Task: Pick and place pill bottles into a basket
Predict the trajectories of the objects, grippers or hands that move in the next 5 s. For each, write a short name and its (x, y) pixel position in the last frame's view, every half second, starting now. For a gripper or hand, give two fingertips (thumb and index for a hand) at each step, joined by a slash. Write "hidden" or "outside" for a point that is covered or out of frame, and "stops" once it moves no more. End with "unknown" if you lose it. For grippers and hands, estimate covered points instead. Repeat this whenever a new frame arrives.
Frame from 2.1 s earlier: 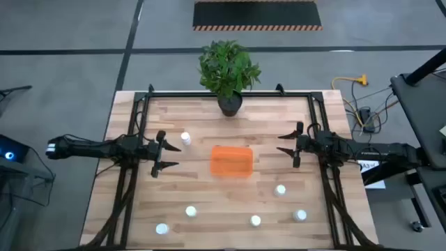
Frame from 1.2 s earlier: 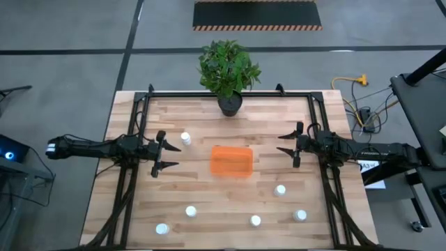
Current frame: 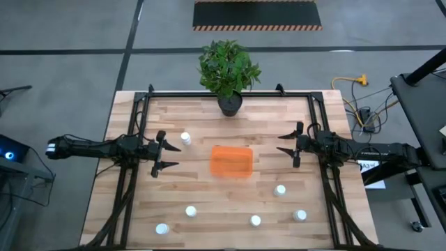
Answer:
robot's right gripper: (276, 147)/(277, 138) (281, 135)/(279, 130) (308, 107)/(300, 108) (376, 96)/(365, 85) (370, 86)/(362, 73) (340, 114)/(332, 103) (338, 148)/(328, 142) (360, 206)/(351, 198) (326, 238)/(322, 223) (310, 229)/(309, 216) (312, 224)/(313, 206)

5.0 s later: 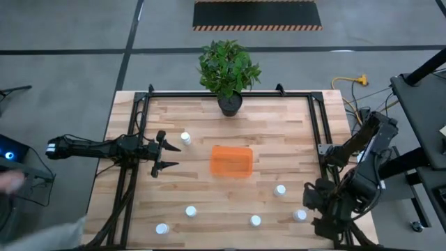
human hand: (23, 175)/(21, 183) (58, 192)/(57, 200) (66, 109)/(61, 117) outside outside outside outside outside outside outside outside
robot's right gripper: (312, 224)/(313, 206) (303, 225)/(302, 204) (299, 224)/(298, 205) (300, 223)/(300, 204) (300, 223)/(300, 208) (300, 221)/(300, 208) (300, 219)/(300, 209) (300, 218)/(300, 210) (291, 214)/(291, 206) (278, 187)/(280, 180) (272, 167)/(274, 161)

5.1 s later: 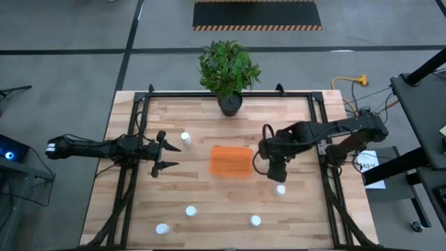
robot's right gripper: (271, 165)/(273, 158) (262, 164)/(262, 157) (237, 166)/(237, 159) (243, 167)/(243, 160) (244, 169)/(244, 162) (245, 171)/(245, 164) (245, 172)/(245, 165) (245, 173)/(245, 163) (245, 170)/(245, 160) (251, 167)/(252, 157) (263, 179)/(264, 168)

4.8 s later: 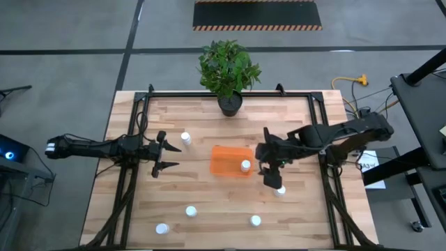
robot's right gripper: (259, 174)/(260, 163) (271, 186)/(272, 175) (280, 188)/(282, 177) (283, 187)/(286, 177) (284, 193)/(289, 178) (282, 193)/(284, 178) (281, 194)/(283, 180) (279, 196)/(281, 181) (276, 199)/(278, 185) (276, 198)/(279, 185) (277, 194)/(278, 188)

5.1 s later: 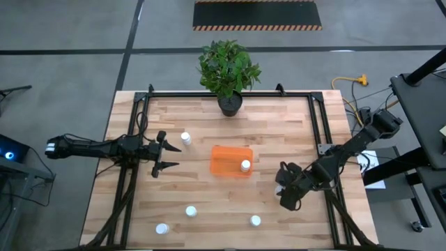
white pill bottle: (280, 190) (274, 170) (261, 149) (249, 148) (249, 152) (248, 155) stops
robot's right gripper: (277, 194)/(278, 187) (272, 176)/(273, 169) (259, 152)/(261, 145) (245, 150)/(247, 144) (245, 154)/(247, 148) (246, 155)/(248, 149) (244, 158)/(245, 152) (243, 158)/(245, 152) (243, 159)/(245, 151) (243, 159)/(245, 151) (236, 157)/(238, 148)

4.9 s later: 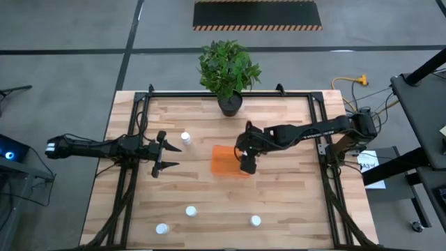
human hand: outside outside outside outside outside outside (93, 31)/(100, 34) (72, 86)/(79, 87) (50, 129)/(58, 126) (30, 174)/(32, 176) (10, 220)/(7, 226)
robot's right gripper: (238, 157)/(240, 149) (231, 160)/(233, 151) (232, 176)/(235, 167) (228, 193)/(230, 184) (245, 230)/(244, 219) (262, 235)/(258, 224) (260, 231)/(255, 219) (258, 231)/(250, 214) (258, 230)/(251, 215) (258, 227)/(252, 214) (256, 227)/(251, 215)

